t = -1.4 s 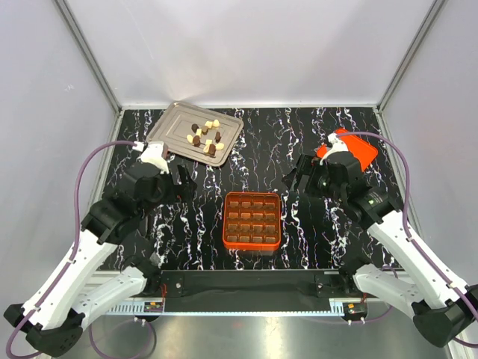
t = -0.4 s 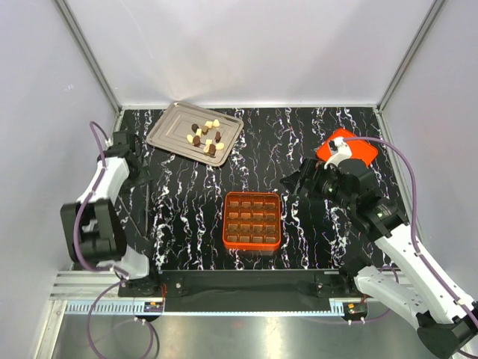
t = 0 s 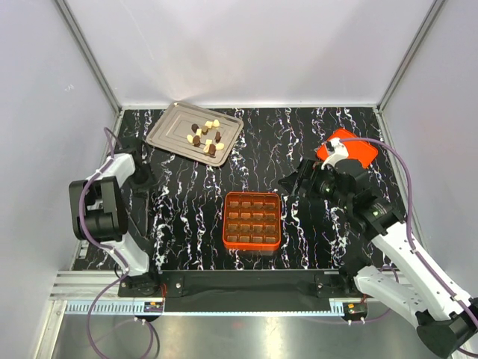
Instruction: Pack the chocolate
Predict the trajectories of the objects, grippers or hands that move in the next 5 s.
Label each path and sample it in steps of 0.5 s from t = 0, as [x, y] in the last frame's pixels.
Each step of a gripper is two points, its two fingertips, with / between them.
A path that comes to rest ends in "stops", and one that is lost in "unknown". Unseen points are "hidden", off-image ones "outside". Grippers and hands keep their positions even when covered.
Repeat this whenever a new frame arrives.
metal tongs with red tips: [139, 211] [152, 211] [165, 210] [173, 210] [173, 210] [173, 210] [173, 209] [174, 205] [172, 176] [169, 162] [193, 141]
robot's left gripper: [146, 197]/[156, 193] [171, 196]/[172, 195] [167, 195]/[187, 192] [157, 203]/[181, 194] [159, 214]/[182, 204] [161, 213]/[184, 205] [163, 208]/[185, 199] [166, 206]/[183, 200] [164, 184]/[179, 179] [162, 175]/[176, 173] [187, 148]/[198, 147]
robot's right gripper: [281, 181]/[301, 183] [285, 182]/[306, 183] [290, 186]/[311, 187] [294, 189]/[315, 188] [295, 189]/[316, 188] [295, 189]/[316, 188] [296, 189]/[317, 187] [298, 189]/[319, 187] [300, 191]/[321, 190] [300, 192]/[321, 191] [299, 187]/[321, 187]

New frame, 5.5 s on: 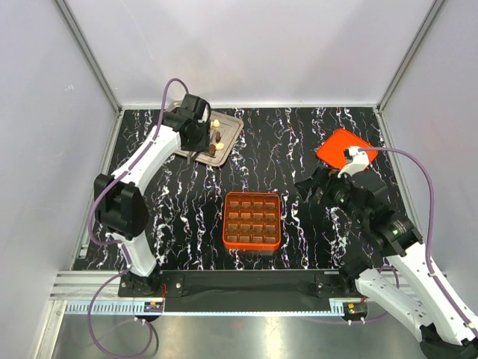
metal tongs with red tips: [200, 143] [203, 151] [205, 155] [206, 158] [205, 152] [210, 175] [212, 199] [211, 201] [211, 189] [203, 157] [187, 142]
dark square chocolate: [212, 150] [212, 150] hidden hidden hidden [233, 162] [232, 177] [232, 192] [233, 201] stops
robot's left gripper: [195, 150]/[206, 151] [198, 158]/[207, 159] [199, 161]/[209, 162] [202, 163]/[209, 163] [200, 158]/[206, 159] [209, 179]/[214, 180] [209, 205]/[214, 206] [210, 211]/[217, 213] [208, 202]/[218, 205] [194, 159]/[205, 160] [180, 154]/[190, 153]

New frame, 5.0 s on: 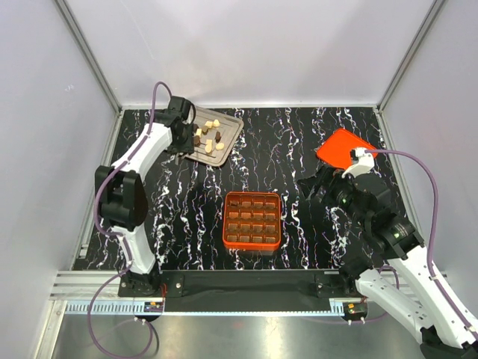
metal tongs with red tips: [187, 142] [189, 147] [190, 149] [192, 147] [210, 180] [222, 203] [224, 208] [225, 210] [214, 159] [202, 141] [207, 145]
brown chocolate: [196, 141] hidden hidden [205, 127] [228, 163] [245, 186] [247, 192] [247, 201] stops
robot's left gripper: [180, 153]/[189, 153] [184, 156]/[193, 156] [186, 154]/[193, 154] [184, 149]/[190, 149] [213, 189]/[219, 191] [220, 206]/[226, 208] [221, 210]/[227, 213] [219, 212]/[229, 216] [214, 156]/[227, 159] [185, 149]/[196, 149] [201, 149]/[210, 150]
robot's right gripper: [300, 181]/[323, 184] [297, 180]/[320, 182] [297, 180]/[321, 182] [301, 180]/[324, 183] [308, 186]/[332, 188] [310, 187]/[334, 191] [309, 187]/[334, 191] [309, 186]/[333, 190] [307, 184]/[332, 188] [304, 183]/[328, 186] [302, 183]/[326, 186]

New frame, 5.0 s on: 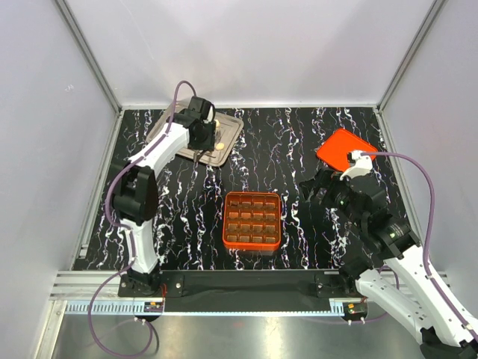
metal tongs with red tips: [207, 145] [209, 147] [205, 140] [220, 174] [229, 203] [231, 211] [234, 208] [235, 162] [207, 152] [204, 156] [203, 160]
dark oval chocolate: [218, 137] [218, 137] [216, 123] [240, 156] [255, 185] [257, 195] [259, 204] stops
robot's left gripper: [201, 149]/[210, 150] [204, 152]/[212, 152] [204, 144]/[209, 145] [222, 171]/[227, 173] [227, 206]/[232, 208] [228, 214]/[234, 217] [227, 213]/[236, 218] [225, 157]/[237, 161] [195, 157]/[207, 158] [196, 161]/[207, 161] [199, 165]/[207, 165]
robot's right gripper: [302, 183]/[326, 186] [302, 183]/[326, 185] [303, 183]/[328, 185] [309, 187]/[334, 189] stops

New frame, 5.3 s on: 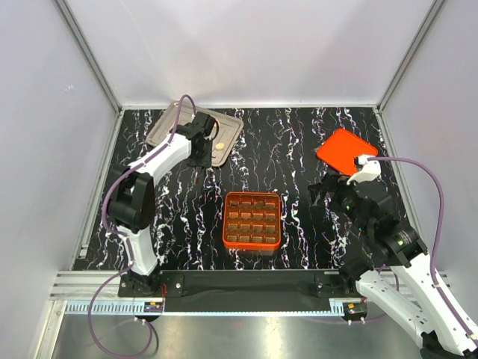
metal tongs with red tips: [202, 162] [205, 160] [230, 184] [246, 205] [250, 212] [249, 190] [235, 161] [211, 149] [211, 155] [211, 157] [211, 159]
white oval chocolate: hidden hidden [252, 162] [269, 188] [271, 200] [270, 205] stops
robot's left gripper: [197, 166]/[205, 167] [193, 155]/[200, 155] [228, 184]/[234, 187] [242, 207]/[249, 211] [245, 214]/[253, 219] [247, 196]/[256, 202] [211, 152]/[223, 155] [201, 151]/[212, 152] [204, 157]/[214, 158] [204, 162]/[215, 163] [206, 163]/[213, 164]

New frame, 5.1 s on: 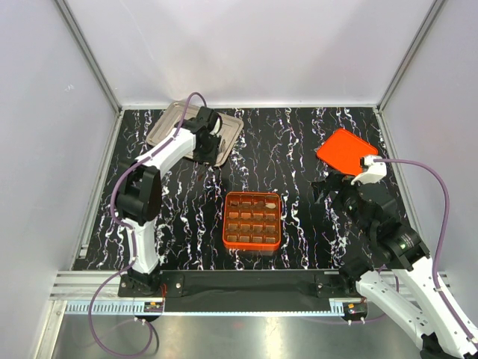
metal tongs with red tips: [211, 159] [211, 158] [211, 158] [216, 187] [216, 204] [216, 221] [212, 190] [205, 159] [202, 146] stops
white oval chocolate: [221, 145] [223, 140] [226, 135] [235, 167] [235, 190] [234, 214] stops
robot's left gripper: [205, 163]/[213, 164] [203, 158]/[209, 159] [205, 163]/[212, 165] [205, 212]/[213, 215] [207, 224]/[214, 227] [205, 223]/[218, 228] [211, 166]/[225, 169] [194, 153]/[207, 154] [196, 154]/[208, 154] [198, 155]/[207, 156] [194, 151]/[202, 152]
robot's right gripper: [314, 183]/[339, 186] [314, 183]/[340, 186] [317, 184]/[343, 188] [321, 187]/[347, 191] [321, 188]/[347, 192] [321, 188]/[347, 192] [322, 188]/[347, 193] [320, 189]/[346, 193] stops

